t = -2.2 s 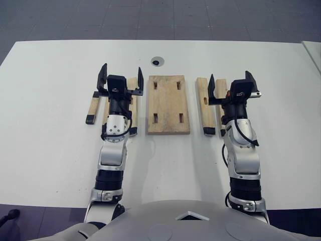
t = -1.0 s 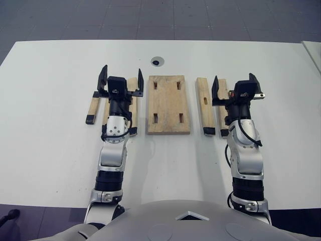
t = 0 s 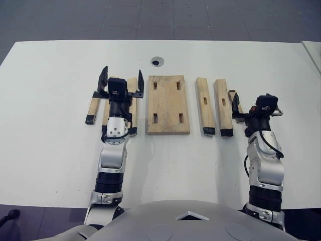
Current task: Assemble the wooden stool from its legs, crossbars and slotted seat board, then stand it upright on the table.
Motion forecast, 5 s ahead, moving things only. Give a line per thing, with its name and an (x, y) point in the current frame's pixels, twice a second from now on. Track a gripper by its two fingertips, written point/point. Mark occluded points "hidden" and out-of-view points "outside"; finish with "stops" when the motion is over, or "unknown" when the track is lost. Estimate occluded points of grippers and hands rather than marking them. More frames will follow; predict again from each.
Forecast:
short wooden crossbar: (236, 106) (235, 106) (242, 103) (209, 83) (183, 78) (162, 78) (137, 80) (93, 87) stops
left gripper: (107, 66)/(140, 70) (107, 66)/(140, 70) (106, 68)/(139, 71) (157, 69)/(162, 74) (161, 68)/(158, 72) (149, 66)/(146, 70) (131, 66)/(128, 69) (88, 75)/(84, 77) (91, 75)/(91, 76) (87, 77)/(96, 76) (59, 27)/(78, 27)
right gripper: (236, 93)/(268, 94) (233, 106)/(251, 106) (239, 111)/(248, 111) (210, 95)/(219, 90) (195, 99)/(205, 89) (187, 108)/(198, 95) (181, 117)/(194, 100) (182, 125)/(203, 102) stops

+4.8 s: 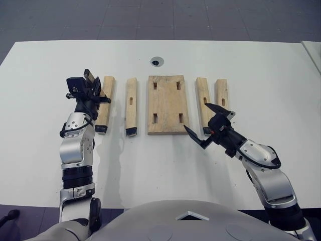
short wooden crossbar: (95, 86) (95, 86) (96, 86) (96, 86) (96, 86) (99, 87) (112, 77) (132, 58) (151, 39) (158, 31) (160, 31)
wooden stool leg: (105, 105) (105, 105) (106, 105) (106, 105) (106, 104) (107, 105) (126, 98) (156, 85) (186, 71) (198, 66) (201, 66)
left gripper: (86, 78)/(98, 77) (59, 20)/(83, 20) (81, 57)/(107, 57) (86, 81)/(109, 80) (90, 105)/(111, 104) (97, 115)/(111, 115) (113, 112)/(121, 111) (136, 105)/(138, 102) (159, 99)/(155, 93) (168, 97)/(161, 89) (161, 93)/(155, 84)
right gripper: (184, 125)/(204, 103) (183, 125)/(203, 104) (181, 126)/(202, 105) (182, 127)/(203, 106) (183, 127)/(204, 107) (183, 127)/(204, 107) (182, 117)/(198, 100) (180, 100)/(188, 87) (178, 83)/(178, 75) (173, 81)/(171, 75) (177, 82)/(176, 76)

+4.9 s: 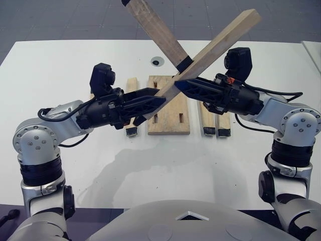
slotted wooden seat board: (168, 105) (168, 105) (168, 105) (162, 108) (155, 115) (155, 118) (155, 119) (155, 120) (155, 120) (158, 121) (160, 121)
short wooden crossbar: (157, 32) (174, 31) (192, 41) (191, 49) (177, 58) (176, 62) (176, 66) (170, 72) (162, 78) (168, 77) (175, 76)
wooden stool leg: (198, 67) (214, 63) (225, 66) (221, 66) (205, 66) (203, 70) (203, 74) (196, 76) (188, 79) (194, 80) (200, 81)
wooden stool leg: (131, 106) (131, 106) (131, 106) (129, 107) (124, 107) stops
left gripper: (166, 99)/(160, 90) (141, 69)/(134, 63) (132, 91)/(150, 101) (128, 98)/(148, 119) (130, 96)/(139, 123) (130, 96)/(138, 124) (131, 97)/(138, 125) (131, 98)/(138, 125) (129, 98)/(138, 125) (131, 97)/(140, 123) (132, 96)/(142, 121)
right gripper: (175, 83)/(173, 77) (189, 80)/(188, 74) (199, 82)/(202, 76) (197, 83)/(202, 76) (186, 84)/(193, 75) (185, 88)/(192, 78) (186, 91)/(193, 80) (181, 93)/(188, 83) (176, 97)/(183, 86) (188, 92)/(198, 80) (200, 88)/(213, 74)

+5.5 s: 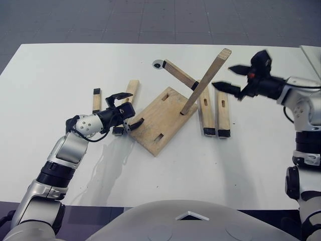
slotted wooden seat board: (163, 121) (164, 119) (163, 119) (164, 110) (166, 105) (168, 106) (169, 106) (169, 106) (182, 106) (192, 104) (194, 103)
short wooden crossbar: (181, 75) (182, 74) (182, 74) (180, 63) (179, 57) (180, 57) (180, 57) (180, 57) (183, 56) (185, 55) (186, 55)
wooden stool leg: (206, 81) (208, 80) (208, 80) (205, 68) (204, 59) (206, 57) (206, 56) (206, 56) (209, 51) (209, 46) (209, 45)
wooden stool leg: (206, 107) (207, 107) (206, 107) (206, 107) (206, 107) (206, 107) (205, 106) (205, 106) (209, 106) (219, 104) (221, 103)
wooden stool leg: (223, 109) (223, 109) (223, 109) (223, 109) (223, 109) (223, 108) (223, 108) (233, 95) (261, 20) (224, 15) (184, 44)
left gripper: (133, 94)/(144, 119) (134, 93)/(145, 118) (133, 92)/(144, 117) (130, 87)/(146, 110) (127, 81)/(149, 101) (123, 75)/(152, 94) (114, 78)/(144, 96) (124, 88)/(145, 109) (149, 100)/(163, 124) (160, 95)/(177, 115) (175, 71)/(183, 79)
right gripper: (212, 83)/(228, 68) outside (187, 18)/(214, 9) (240, 6)/(265, 3) (252, 37)/(277, 37) (225, 100)/(250, 99) (218, 117)/(237, 118) (227, 107)/(242, 108) (254, 26)/(271, 31) (222, 35)/(236, 34) (199, 81)/(208, 70)

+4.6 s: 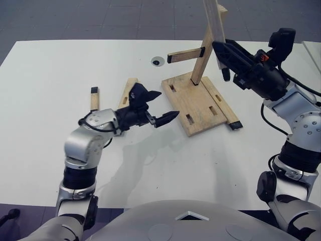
slotted wooden seat board: (194, 103) (194, 103) (194, 103) (194, 103) (194, 103) (194, 103) (194, 105) (191, 115) (189, 122) stops
short wooden crossbar: (186, 55) (186, 55) (186, 55) (186, 55) (186, 55) (186, 55) (185, 58) (178, 69) (176, 76) stops
wooden stool leg: (209, 45) (209, 45) (209, 45) (209, 45) (209, 45) (209, 45) (208, 46) (200, 54) (199, 60) stops
wooden stool leg: (214, 18) (180, 47) (161, 64) (160, 70) (130, 56) (121, 49) (124, 55) (138, 73) (142, 82) (145, 83) (148, 82)
left gripper: (161, 93)/(180, 112) (176, 70)/(185, 77) (185, 64)/(196, 69) (178, 70)/(184, 74) (146, 57)/(152, 60) (136, 50)/(145, 57) (138, 56)/(147, 65) (150, 74)/(159, 82) (153, 82)/(161, 90) (154, 84)/(163, 92) (158, 84)/(165, 92)
right gripper: (213, 43)/(226, 40) (197, 85)/(205, 73) (187, 102)/(192, 89) (185, 105)/(190, 92) (191, 113)/(191, 99) (187, 115)/(199, 98) (190, 120)/(202, 98) (189, 133)/(197, 106) (189, 139)/(196, 113) (189, 140)/(197, 113) (182, 106)/(189, 88)

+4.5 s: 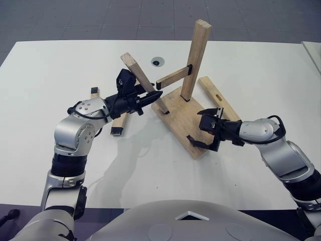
wooden stool leg: (196, 60) (197, 60) (199, 60) (201, 60) (201, 60) (202, 60) (203, 61) (203, 61) (202, 61) (203, 65) (203, 66)
wooden stool leg: (145, 83) (148, 82) (152, 81) (155, 79) (155, 80) (155, 80) (156, 81) (157, 80) (155, 81) (152, 83) (152, 82)
left gripper: (154, 84)/(163, 92) (158, 84)/(165, 92) (161, 83)/(168, 92) (164, 82)/(170, 91) (164, 83)/(170, 92) (165, 83)/(170, 92) (165, 84)/(171, 93) (166, 83)/(172, 93) (164, 85)/(171, 94) (161, 86)/(168, 96) (160, 86)/(167, 95)
right gripper: (189, 140)/(197, 113) (182, 106)/(189, 88) (175, 72)/(181, 63) (168, 39)/(173, 37) (162, 69)/(167, 67) (157, 63)/(162, 62) (159, 43)/(164, 40) (163, 63)/(169, 61) (232, 14)/(243, 13) (208, 43)/(213, 41) (199, 54)/(203, 51)

